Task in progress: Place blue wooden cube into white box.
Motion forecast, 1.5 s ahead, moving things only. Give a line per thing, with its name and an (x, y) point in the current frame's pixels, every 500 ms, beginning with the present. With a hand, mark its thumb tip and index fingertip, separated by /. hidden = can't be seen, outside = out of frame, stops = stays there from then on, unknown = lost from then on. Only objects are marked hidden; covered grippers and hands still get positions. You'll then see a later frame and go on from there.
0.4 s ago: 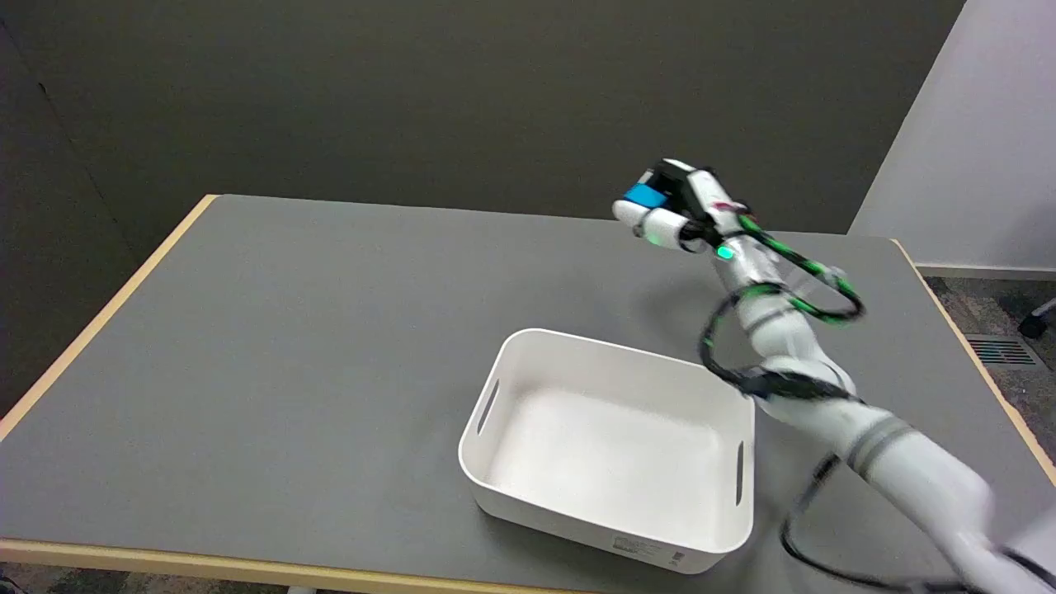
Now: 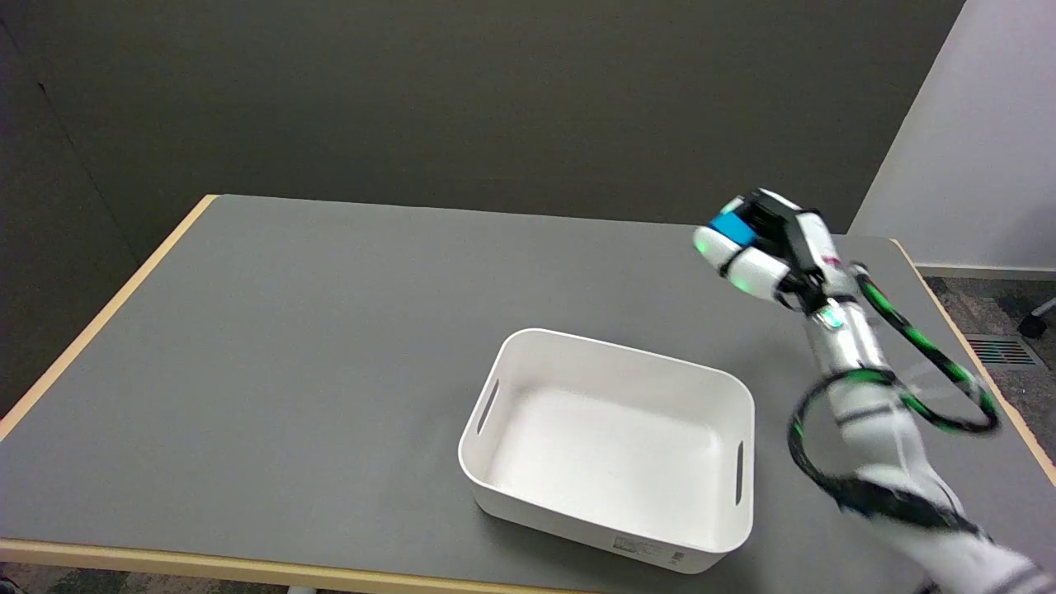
blue wooden cube: (733, 231) (769, 295) (701, 350) (663, 401)
robot hand: (703, 236)/(729, 211) (736, 300)/(764, 274) (673, 361)/(698, 322) (636, 418)/(658, 368)

